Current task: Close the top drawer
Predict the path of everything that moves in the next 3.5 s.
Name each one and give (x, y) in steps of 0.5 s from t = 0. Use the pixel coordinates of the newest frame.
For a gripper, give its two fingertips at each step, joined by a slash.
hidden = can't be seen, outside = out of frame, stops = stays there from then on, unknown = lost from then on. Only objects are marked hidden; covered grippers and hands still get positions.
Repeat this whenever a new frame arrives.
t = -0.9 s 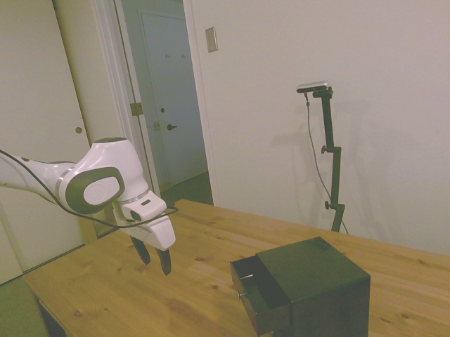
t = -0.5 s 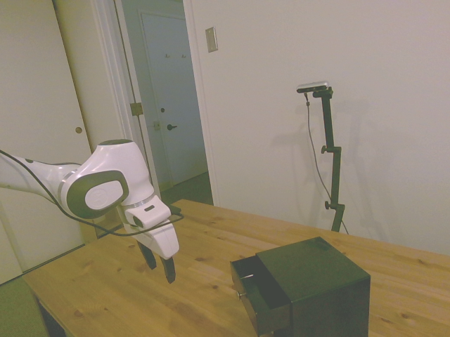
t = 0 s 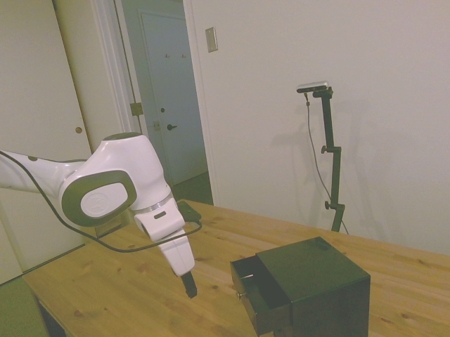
dark green drawer with metal knob: (277, 288) (277, 288) (277, 288) (279, 287) (284, 286) (291, 284) (300, 281) (308, 278)
gripper: (193, 295)/(181, 275) (215, 288)/(202, 266) (221, 287)/(208, 264) (225, 288)/(215, 269) (239, 286)/(235, 278) (256, 280)/(256, 279) (268, 283)/(268, 283) (272, 286)/(272, 286)

